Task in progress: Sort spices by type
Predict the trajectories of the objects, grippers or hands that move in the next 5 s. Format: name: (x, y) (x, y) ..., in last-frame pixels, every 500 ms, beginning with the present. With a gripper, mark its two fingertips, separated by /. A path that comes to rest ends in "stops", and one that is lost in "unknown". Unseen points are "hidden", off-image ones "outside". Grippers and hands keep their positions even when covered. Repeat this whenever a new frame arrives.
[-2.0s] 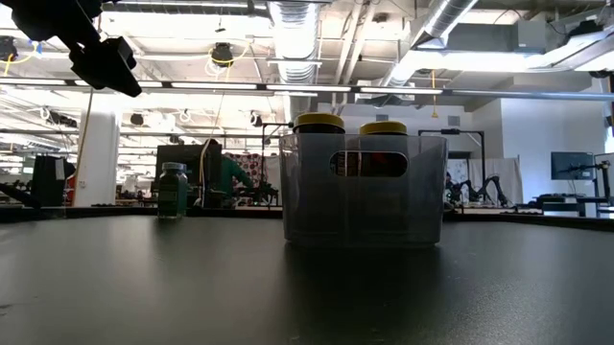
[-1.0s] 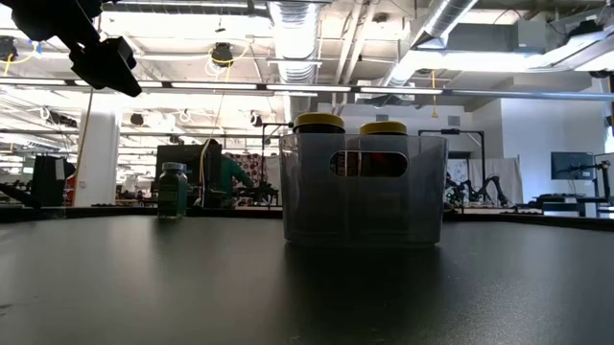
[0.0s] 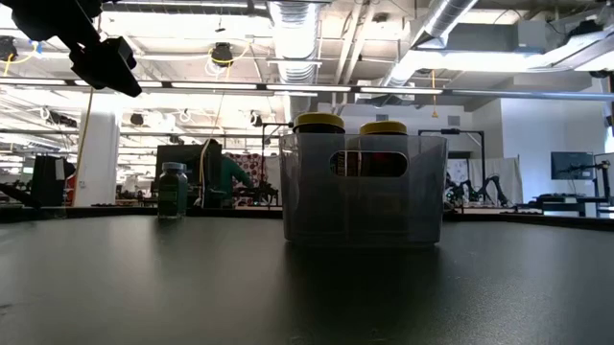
robot's left gripper: (146, 77)/(107, 31) (145, 77)/(107, 31) (146, 77)/(107, 30) (146, 77)/(107, 31) (157, 76)/(128, 34) (198, 75)/(196, 42) (209, 94)/(220, 72) (198, 106)/(222, 80) (207, 96)/(239, 73) (199, 34)/(230, 6) outside
robot's right gripper: outside outside outside outside (494, 12)/(534, 45) (395, 46)/(437, 69) (460, 83)/(489, 87) (477, 112)/(502, 118) (487, 135)/(510, 144) (492, 134)/(510, 143) (498, 136)/(513, 143)

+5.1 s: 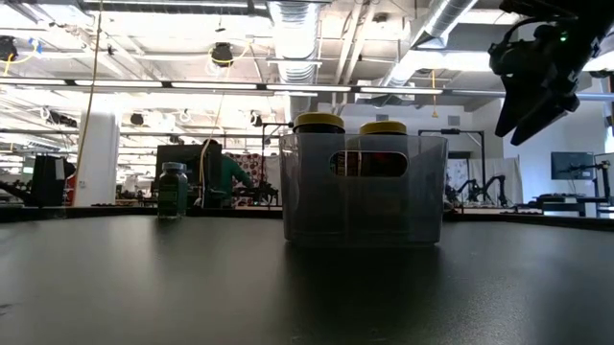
red and white spice tin: hidden hidden hidden hidden hidden (48, 103) (181, 89) hidden hidden hidden hidden
robot's left gripper: outside outside outside outside outside outside (213, 67)/(218, 54) (294, 81)/(301, 74) (333, 108)/(335, 105) (334, 138)/(333, 137) (337, 158)/(337, 158)
robot's right gripper: (497, 136)/(514, 144) (490, 132)/(517, 145) (478, 124)/(507, 142) (478, 123)/(508, 141) (478, 123)/(508, 141) (480, 124)/(507, 141) (499, 140)/(521, 150) (478, 153)/(497, 164) (456, 161)/(479, 172) (451, 159)/(477, 172) (450, 158)/(476, 171)

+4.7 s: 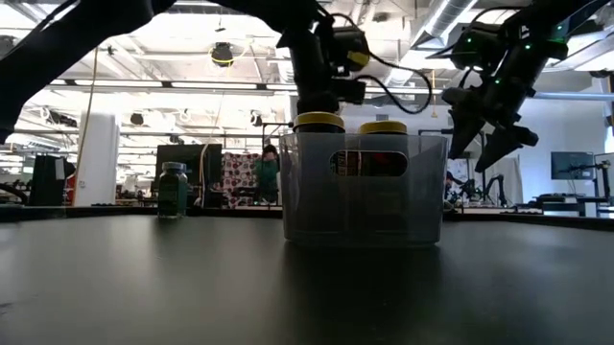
robot's left gripper: (333, 152)/(331, 151) (340, 161)/(339, 161) (346, 158)/(347, 158) (349, 157)/(352, 157) (340, 134)/(343, 134) (300, 120)/(308, 116) (275, 107)/(281, 103) (200, 127)/(189, 127) (169, 154)/(164, 152) (177, 106)/(181, 99) (181, 111)/(192, 105)

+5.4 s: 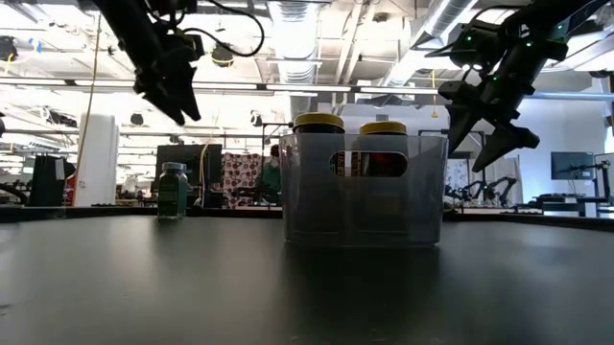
green-labeled glass oregano jar: (173, 191) (173, 191) (173, 191) (173, 191) (173, 191) (173, 191) (172, 191) (172, 188) (179, 166) (178, 117) (175, 93)
robot's left gripper: (191, 117)/(203, 112) (222, 101)/(233, 100) (211, 145)/(210, 143) (193, 162)/(183, 157) (188, 175)/(171, 172) (189, 175)/(175, 173) (186, 182)/(174, 180) (183, 182)/(175, 181) (188, 162)/(186, 161) (191, 116)/(193, 110) (171, 91)/(180, 76)
robot's right gripper: (445, 153)/(473, 171) (445, 153)/(473, 171) (446, 154)/(473, 171) (447, 154)/(473, 171) (447, 156)/(474, 171) (447, 156)/(474, 171) (446, 155)/(474, 171) (446, 155)/(474, 171) (448, 157)/(476, 172) (481, 156)/(509, 168) (516, 124)/(540, 140)

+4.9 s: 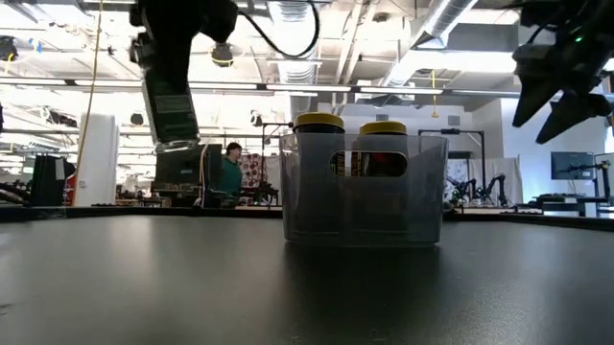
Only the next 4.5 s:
green-labeled glass oregano jar: (169, 96) (199, 79) (211, 104) (215, 141) (221, 150) stops
robot's left gripper: (178, 94)/(184, 81) (187, 75)/(198, 55) (236, 90)/(255, 63) (206, 128)/(234, 99) (219, 126)/(250, 79) (258, 129)/(303, 81) (267, 137)/(321, 90) (280, 90)/(324, 37) (255, 35)/outside (281, 36)/outside
robot's right gripper: (515, 128)/(540, 143) (518, 124)/(542, 141) (529, 130)/(555, 145) (532, 131)/(558, 146) (533, 131)/(558, 146) (533, 131)/(558, 146) (533, 131)/(558, 146) (533, 131)/(558, 146) (498, 105)/(516, 128) outside/(448, 28)

